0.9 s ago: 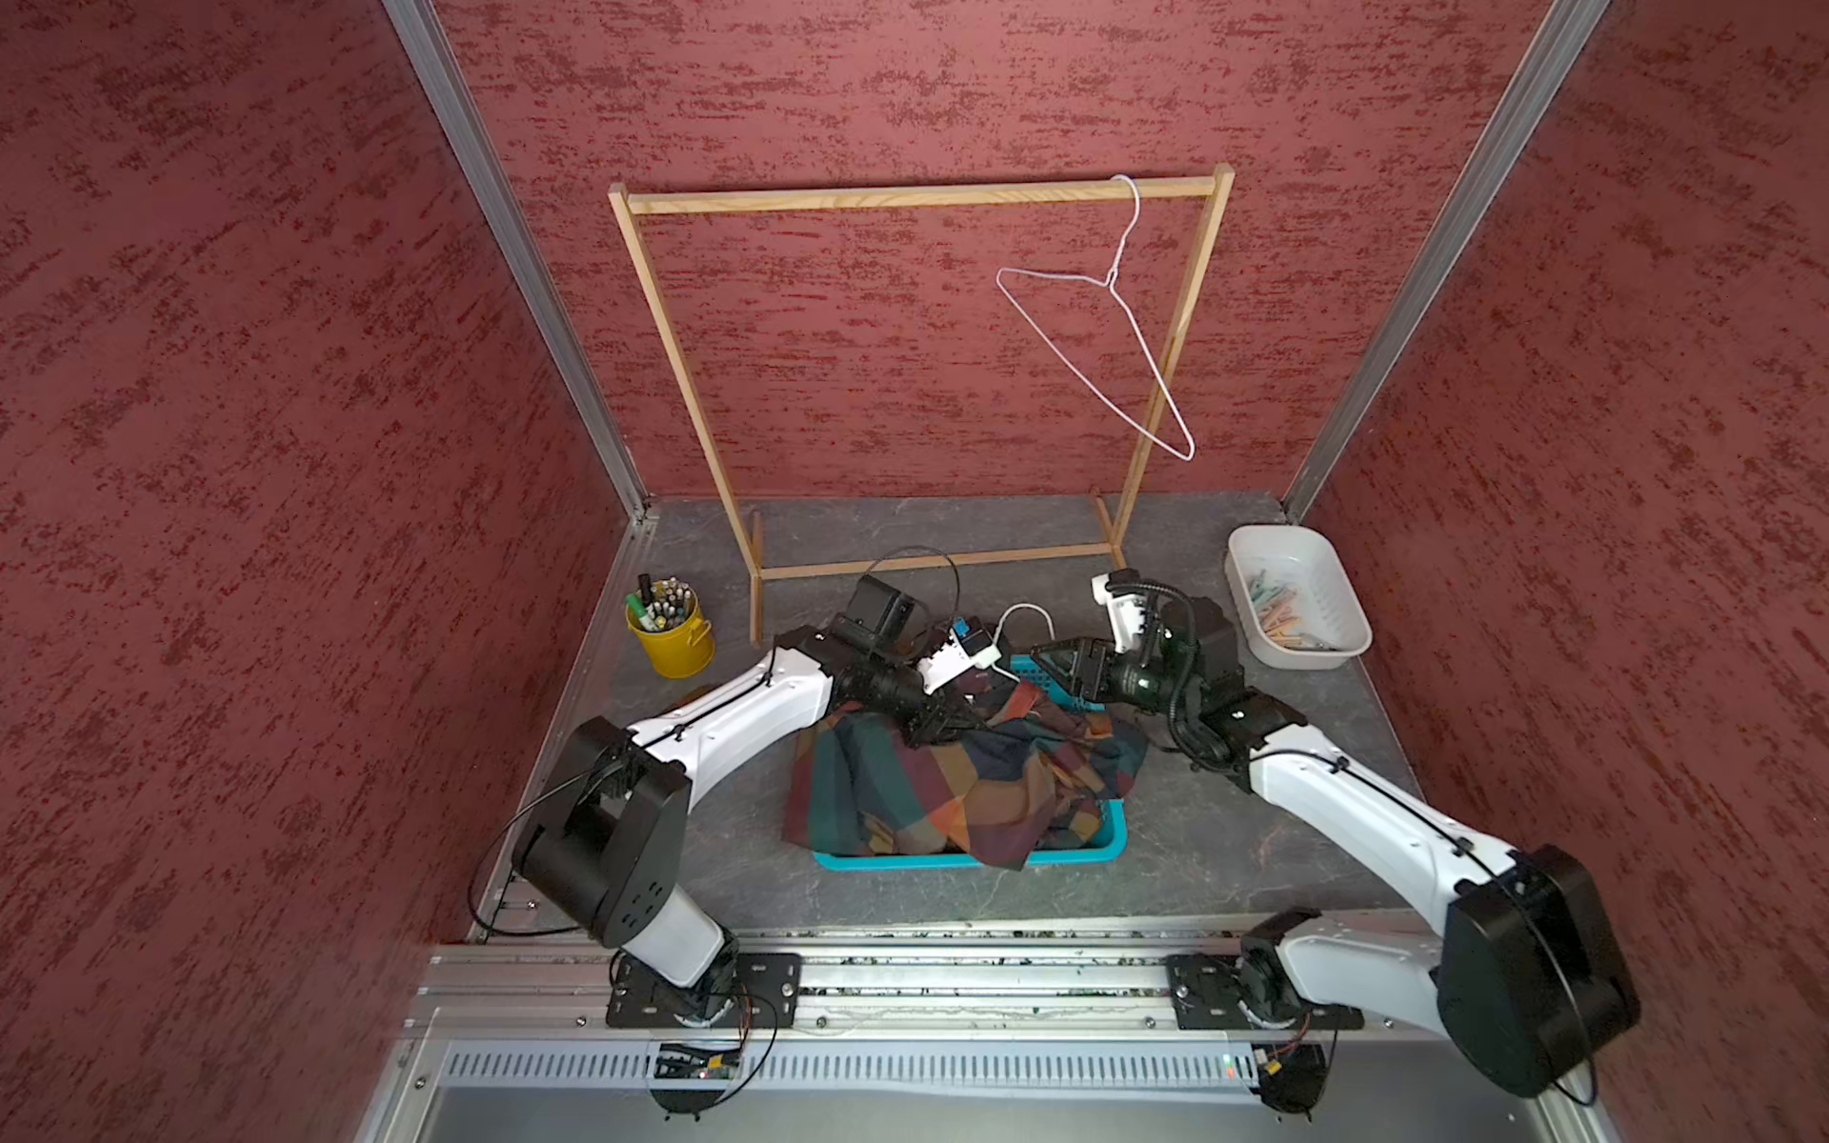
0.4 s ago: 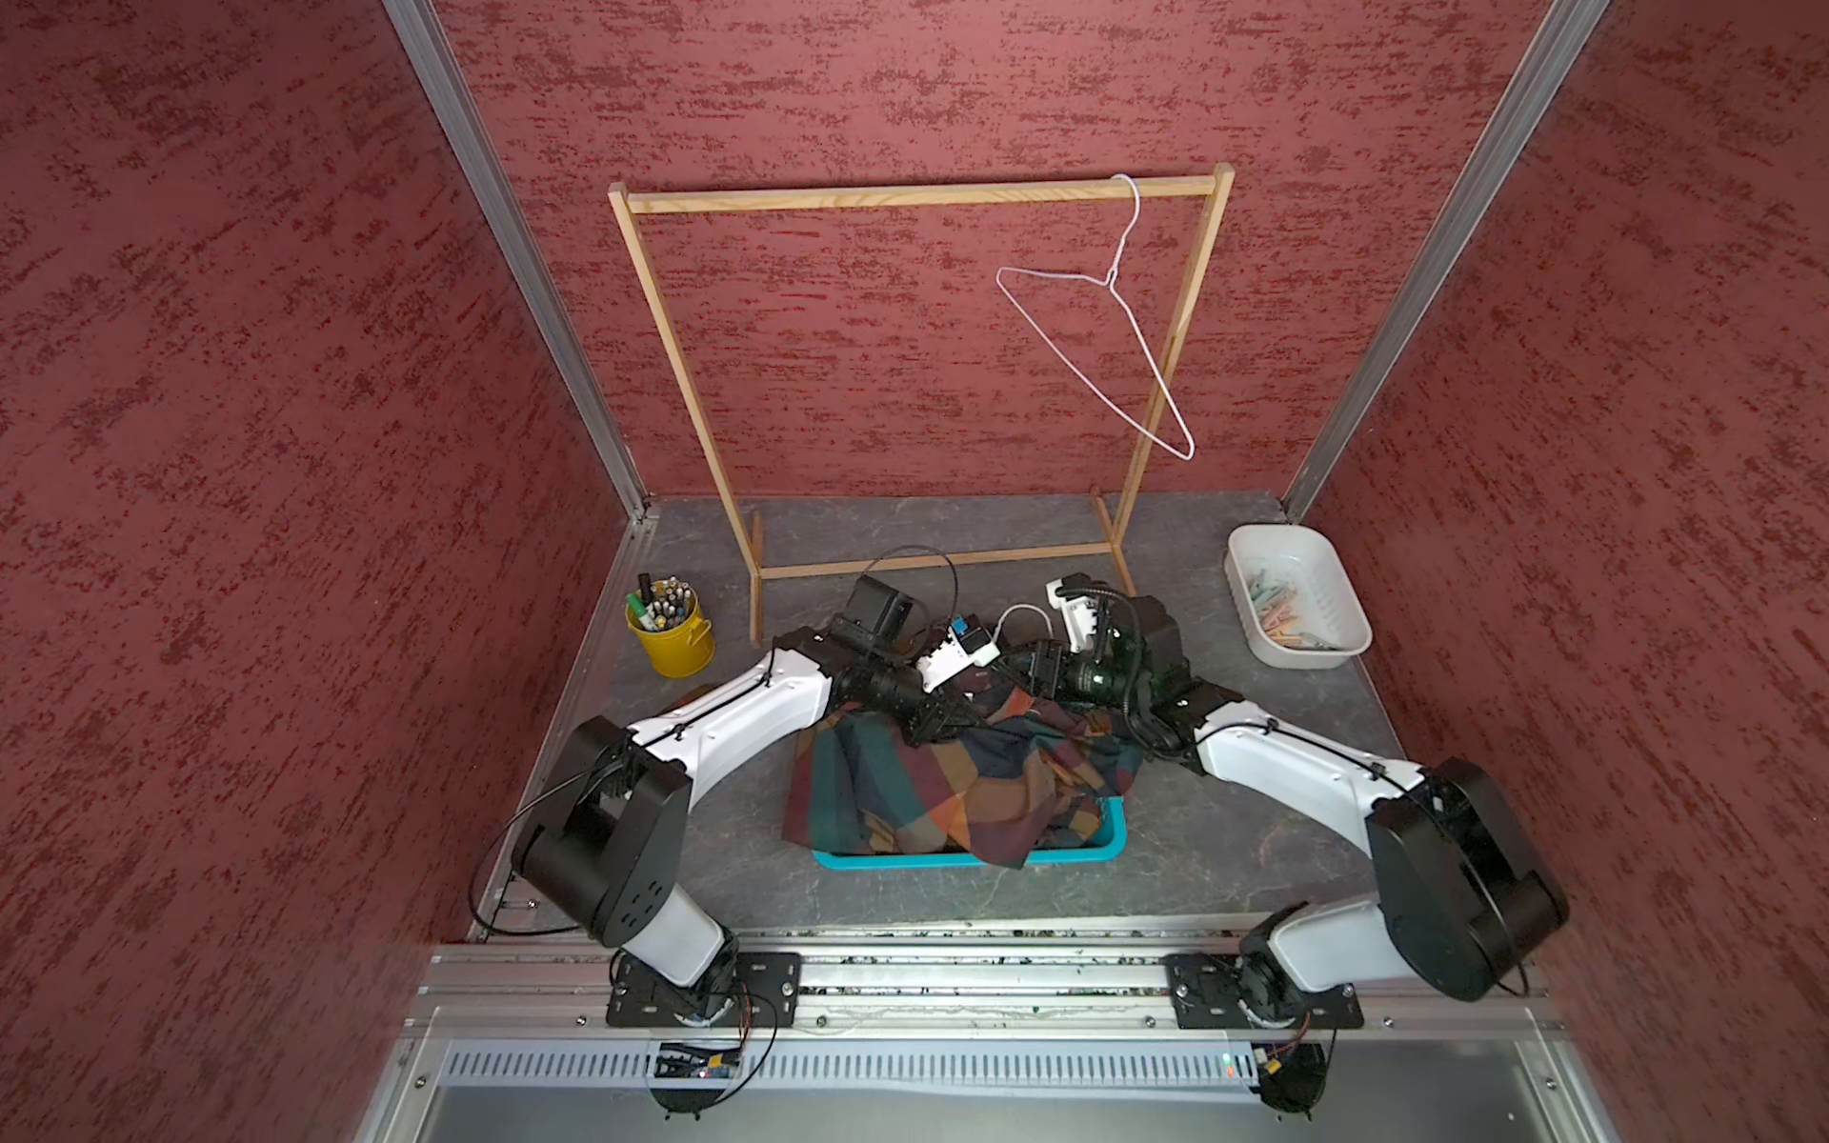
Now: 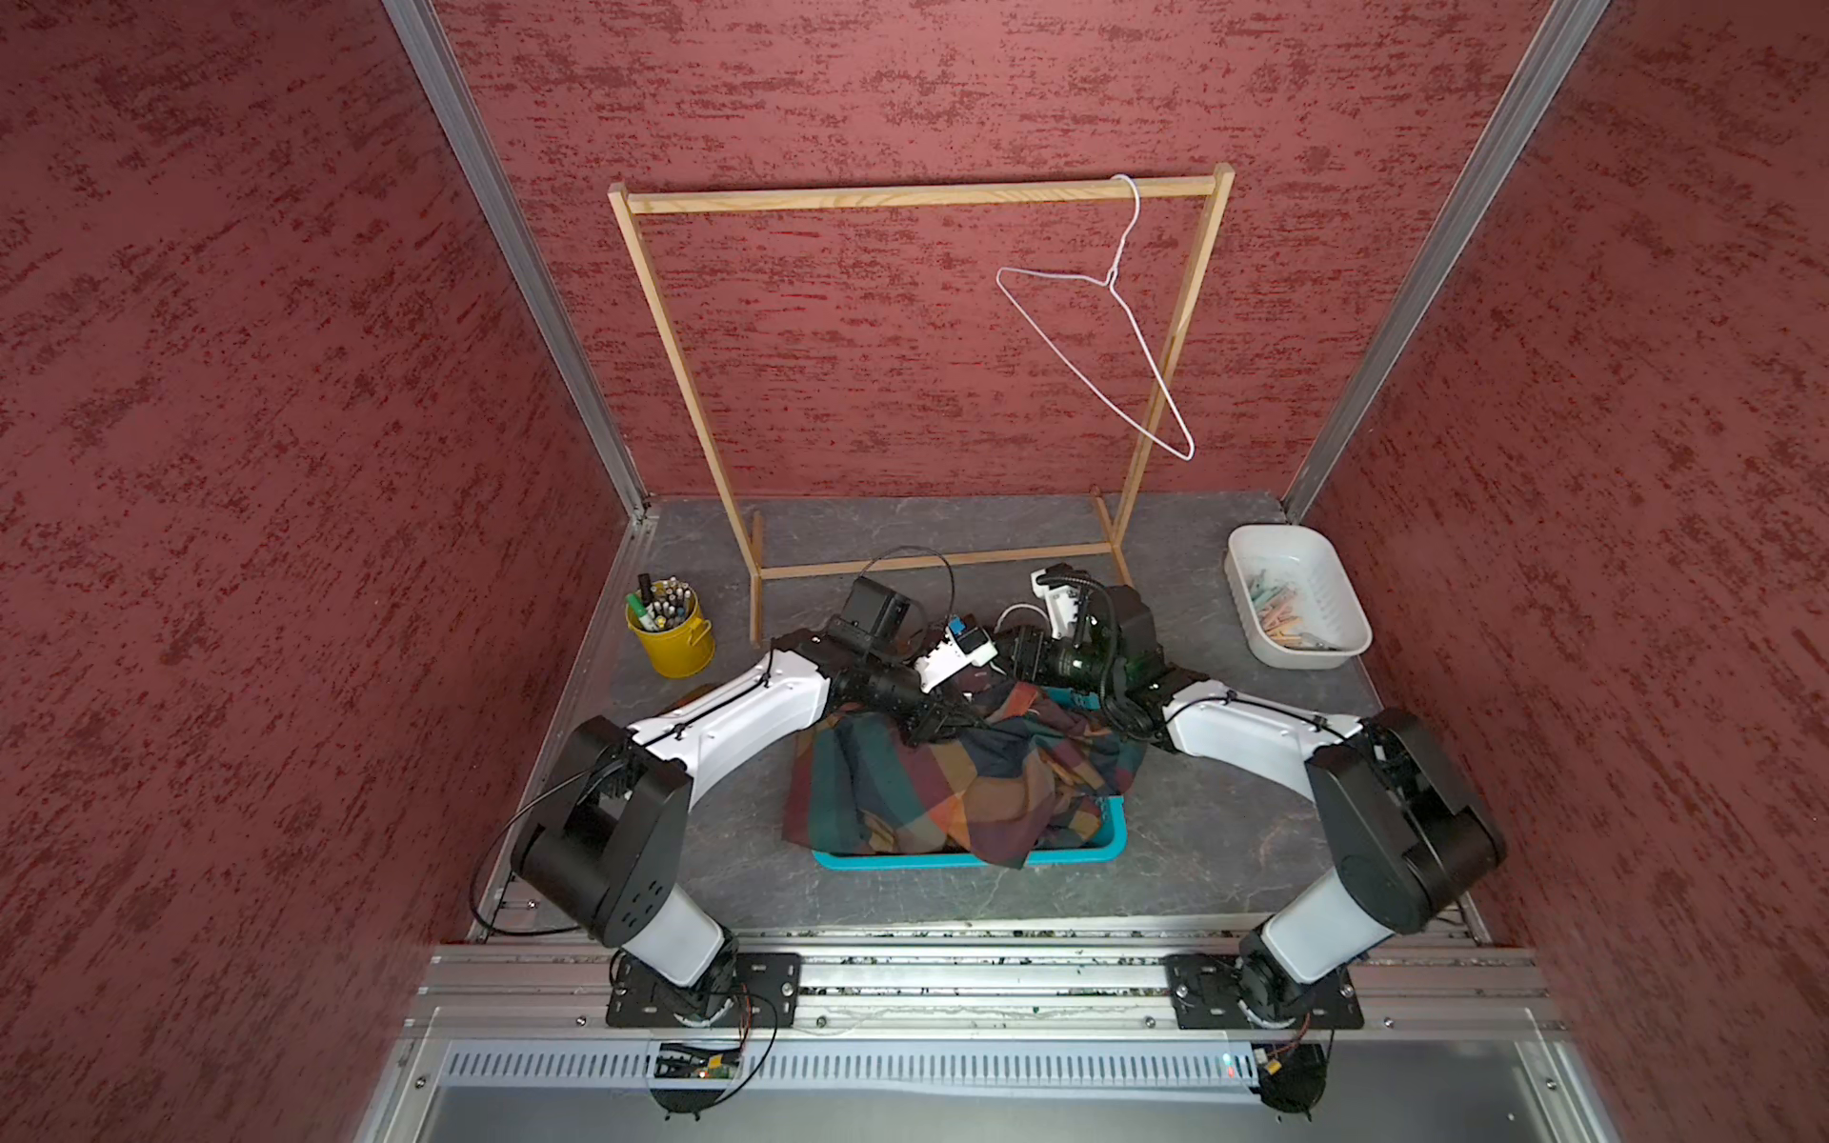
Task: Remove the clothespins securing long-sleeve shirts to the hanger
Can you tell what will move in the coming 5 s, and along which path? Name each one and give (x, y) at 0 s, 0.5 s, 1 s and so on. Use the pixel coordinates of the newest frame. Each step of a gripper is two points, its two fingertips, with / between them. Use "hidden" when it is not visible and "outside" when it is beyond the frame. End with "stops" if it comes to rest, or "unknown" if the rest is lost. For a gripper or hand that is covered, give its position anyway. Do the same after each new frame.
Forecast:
plaid long-sleeve shirt: (966, 772) (966, 766) (966, 754) (992, 720) (1008, 709) (1020, 702) (1018, 710) (1013, 719) (1005, 730) stops
white wire hanger: (1012, 689) (1006, 666) (1009, 634) (1029, 597) (1059, 586) (1082, 577) (1075, 577) (1056, 583) (1027, 592) (1012, 594) (999, 576)
robot's left gripper: (980, 721)/(983, 729) (972, 705)/(982, 728) (941, 618)/(965, 678) (887, 580)/(919, 639) (896, 623)/(899, 627) (900, 632)/(900, 632) (901, 643)/(922, 682) (864, 578)/(880, 644) (895, 580)/(904, 642) (913, 619)/(913, 620) (878, 609)/(879, 611)
robot's right gripper: (978, 643)/(993, 647) (972, 619)/(974, 620) (998, 588)/(999, 587) (1053, 548)/(1055, 546) (1079, 534)/(1081, 532) (1150, 536)/(1152, 534) (1141, 531)/(1143, 529) (1121, 537)/(1122, 534) (1078, 545)/(1080, 542) (1060, 548)/(1061, 545) (1082, 545)/(1108, 522)

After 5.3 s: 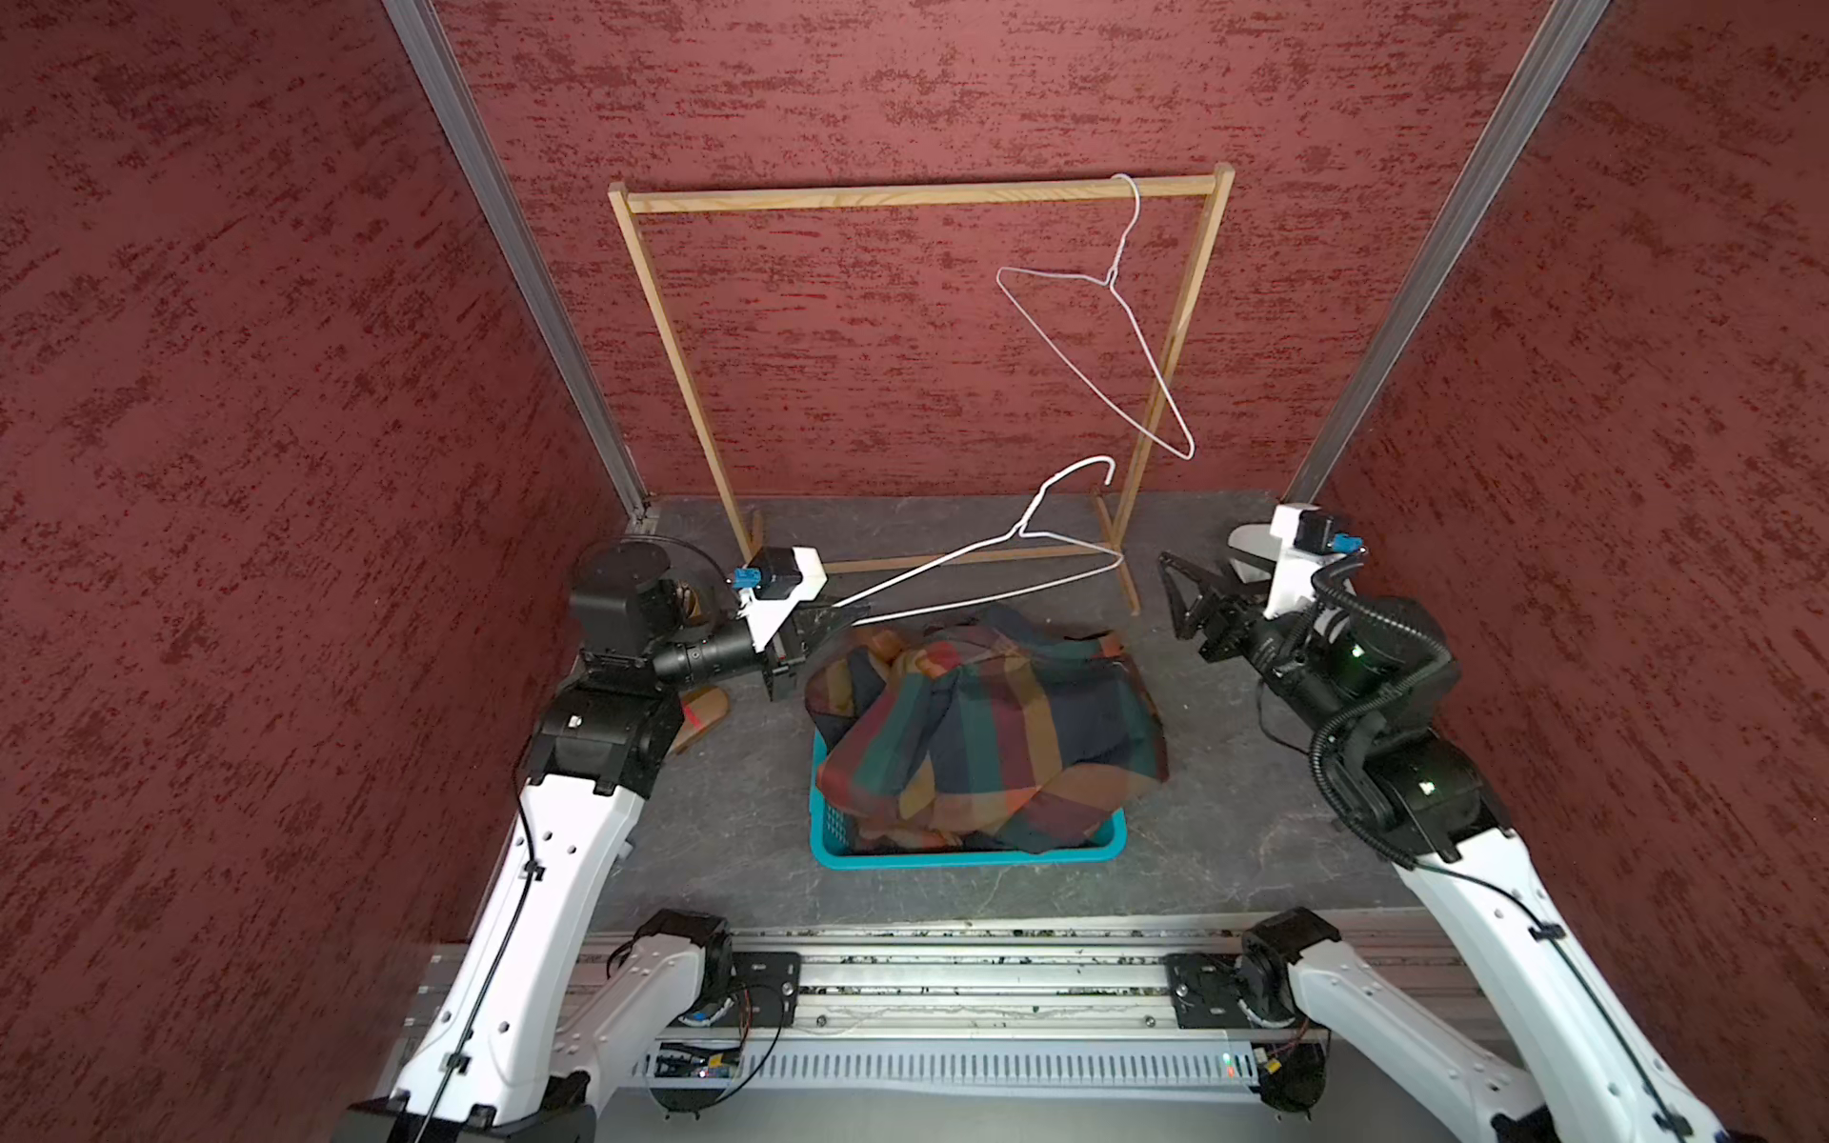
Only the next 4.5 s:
white wire hanger: (989, 557) (926, 434) (874, 334) (846, 298) (830, 304) (824, 312) (842, 330) stops
robot's left gripper: (866, 606)/(866, 607) (818, 517)/(819, 518) (793, 454)/(794, 455) (785, 418)/(787, 419) (773, 414)/(775, 415) (746, 410)/(798, 427) (703, 441)/(795, 467) (670, 517)/(763, 529) (677, 626)/(751, 619) (683, 644)/(751, 635)
robot's right gripper: (1159, 558)/(1212, 552) (1143, 669)/(1187, 686) (1121, 722)/(1139, 733) (1125, 670)/(1126, 670) (970, 682)/(970, 681) (920, 744)/(921, 743) (929, 729)/(976, 705) (1123, 617)/(1189, 610) (1182, 643)/(1251, 654) (1189, 644)/(1256, 651)

